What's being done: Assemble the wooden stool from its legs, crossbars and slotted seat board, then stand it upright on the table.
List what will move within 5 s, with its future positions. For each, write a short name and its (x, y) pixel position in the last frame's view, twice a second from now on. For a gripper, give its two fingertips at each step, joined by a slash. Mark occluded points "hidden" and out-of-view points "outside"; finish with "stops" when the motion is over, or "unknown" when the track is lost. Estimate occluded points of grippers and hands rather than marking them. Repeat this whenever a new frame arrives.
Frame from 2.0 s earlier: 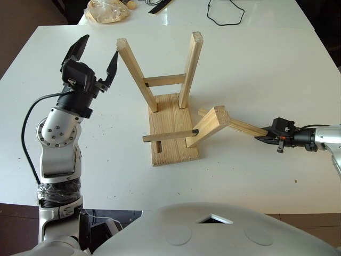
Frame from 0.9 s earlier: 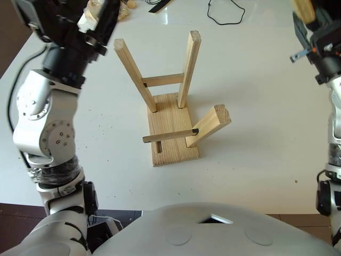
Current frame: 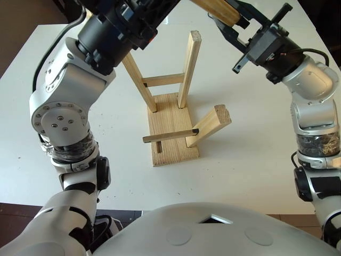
wooden stool leg: (200, 0) (195, 1) (195, 7) (160, 7) (112, 52) (106, 118) (116, 130) (127, 143) (140, 135) (161, 121) (171, 113)
wooden stool frame with seat board: (173, 111) (173, 111) (173, 111) (173, 111) (173, 111) (172, 111) (170, 113) (168, 114) (176, 108) (186, 97) (190, 92)
left gripper: (168, 0)/(192, 0) (178, 0)/(197, 0) (182, 0)/(203, 0) (148, 0)/(170, 0) (111, 42)/(126, 50) (121, 110)/(126, 129) (131, 123)/(134, 141) (140, 135)/(143, 153) (152, 128)/(155, 145) (169, 116)/(173, 131) (177, 109)/(182, 123)
right gripper: (209, 14)/(223, 0) (213, 19)/(224, 2) (212, 32)/(229, 1) (229, 48)/(248, 16) (252, 65)/(272, 41) (255, 73)/(274, 50) (250, 76)/(267, 54) (245, 79)/(259, 57) (242, 63)/(261, 40) (216, 50)/(239, 21) (193, 63)/(215, 34)

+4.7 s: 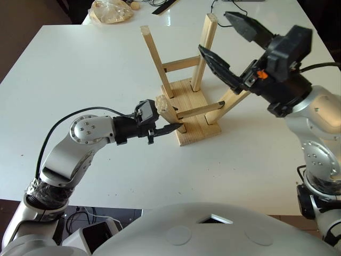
wooden stool leg: (171, 114) (171, 112) (171, 110) (170, 109) (167, 106) (167, 104) (163, 101) (166, 100) (168, 100) (168, 100) (174, 107)
wooden stool frame with seat board: (190, 92) (190, 92) (191, 92) (191, 92) (187, 91) (186, 89) (182, 85) (183, 83) (184, 83) (185, 83) (183, 86)
left gripper: (177, 109)/(183, 124) (177, 108)/(182, 123) (176, 107)/(181, 121) (176, 107)/(180, 121) (172, 104)/(177, 118) (172, 102)/(177, 116) (168, 99)/(173, 112) (170, 98)/(176, 111) (171, 98)/(177, 112) (172, 99)/(178, 112) (176, 107)/(182, 124)
right gripper: (199, 45)/(224, 13) (189, 74)/(209, 48) (180, 104)/(194, 84) (266, 22)/(285, 18) (237, 53)/(258, 43) (245, 76)/(264, 64) (223, 85)/(240, 72) (258, 37)/(281, 29) (266, 16)/(292, 11) (265, 4)/(291, 3) (258, 28)/(282, 23)

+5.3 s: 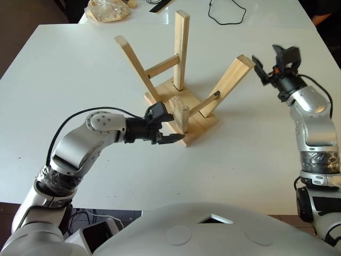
wooden stool leg: (180, 115) (191, 120) (202, 126) (213, 131) (224, 133) (232, 133) (235, 115) (231, 87) (225, 104) stops
wooden stool frame with seat board: (182, 90) (180, 95) (178, 101) (177, 106) (180, 111) (183, 114) (186, 111) (188, 108) (186, 125) (189, 127) (189, 127)
left gripper: (179, 116)/(185, 135) (159, 111)/(170, 129) (140, 107)/(154, 123) (124, 107)/(141, 121) (123, 123)/(139, 137) (132, 135)/(143, 151) (133, 138)/(143, 154) (122, 125)/(135, 142) (117, 125)/(128, 145) (123, 138)/(132, 158) (131, 151)/(138, 171)
right gripper: (253, 56)/(273, 45) (240, 83)/(254, 71) (227, 111)/(235, 96) (220, 133)/(222, 118) (230, 137)/(237, 121) (225, 151)/(234, 137) (230, 154)/(234, 135) (240, 148)/(245, 126) (241, 158)/(243, 134) (247, 158)/(247, 136) (238, 166)/(241, 145)

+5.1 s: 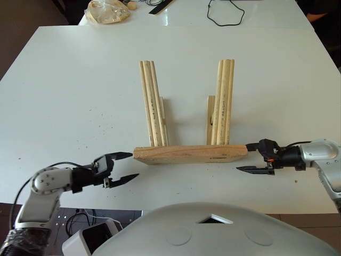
wooden stool leg: (223, 103) (223, 103) (223, 102) (223, 97) (225, 86) (225, 76) (209, 71) (193, 66) (182, 63) stops
wooden stool frame with seat board: (189, 127) (189, 127) (189, 126) (189, 122) (188, 112) (187, 100) (172, 82) (156, 63) (147, 50) stops
left gripper: (133, 155)/(140, 174) (147, 152)/(155, 169) (151, 153)/(157, 165) (151, 154)/(155, 161) (145, 144)/(149, 154) (139, 134)/(143, 145) (129, 109)/(131, 112) (118, 85)/(119, 79) (112, 70)/(114, 55) (123, 100)/(128, 91) (117, 114)/(130, 114)
right gripper: (236, 168)/(239, 147) (228, 167)/(232, 147) (225, 164)/(229, 149) (231, 163)/(232, 155) (257, 173)/(251, 162) (281, 182)/(268, 170) (280, 187)/(267, 173) (280, 192)/(265, 176) (275, 188)/(261, 171) (261, 148)/(251, 137) (247, 110)/(248, 106)

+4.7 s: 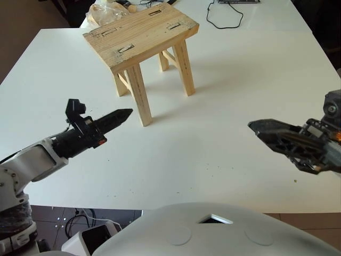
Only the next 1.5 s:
left gripper: (128, 113)/(133, 110) (112, 115)/(129, 116) (116, 103)/(135, 106) (118, 100)/(135, 106)
right gripper: (256, 133)/(248, 125) (242, 99)/(248, 97) (244, 97)/(251, 97) (238, 93)/(248, 92)

